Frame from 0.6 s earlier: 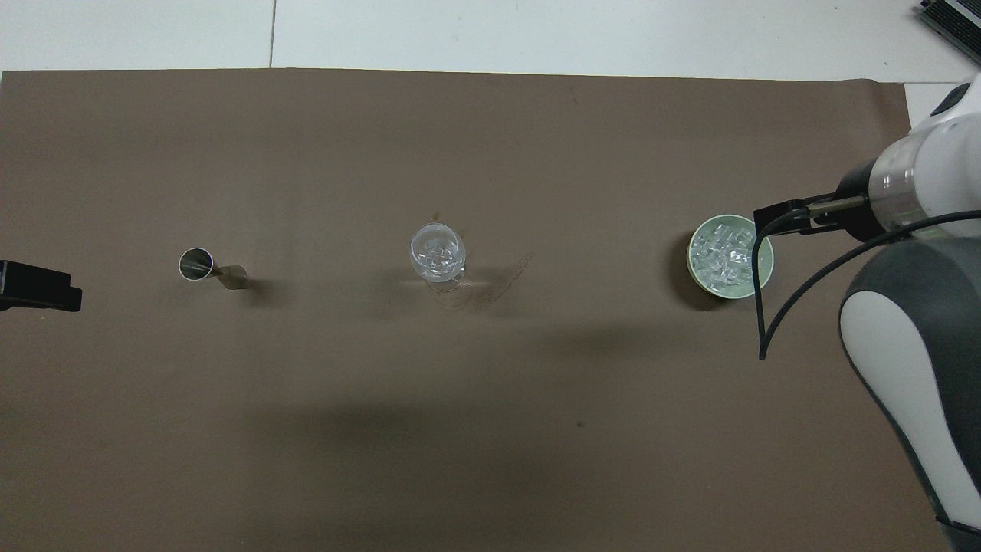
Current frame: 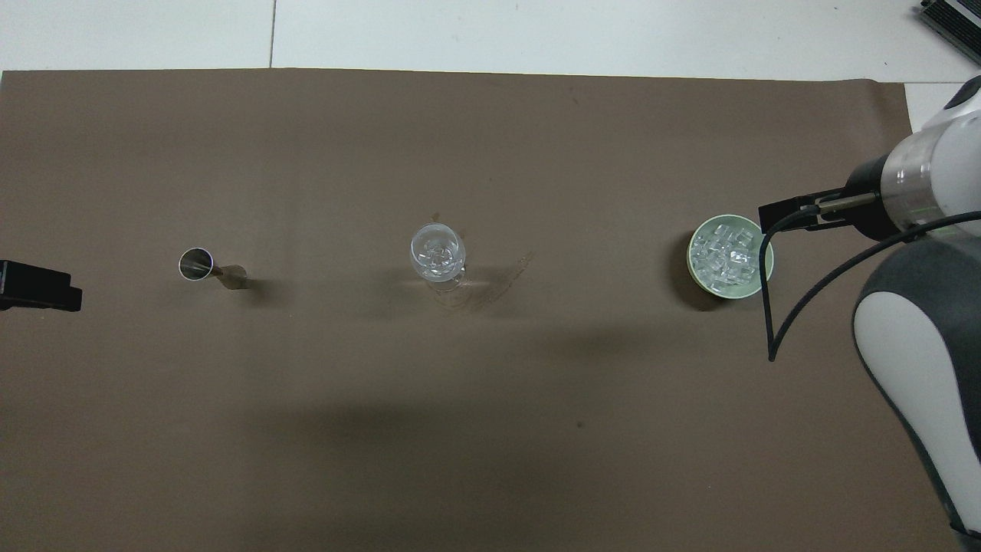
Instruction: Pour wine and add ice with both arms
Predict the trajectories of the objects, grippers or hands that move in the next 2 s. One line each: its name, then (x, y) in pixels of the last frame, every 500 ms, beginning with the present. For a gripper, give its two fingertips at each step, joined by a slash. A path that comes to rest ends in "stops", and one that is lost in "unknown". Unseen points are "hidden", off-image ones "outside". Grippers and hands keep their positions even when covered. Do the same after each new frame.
robot's right gripper: (846, 212)/(768, 225) (875, 223)/(793, 236) (883, 253)/(802, 264) (890, 256)/(810, 266) unknown

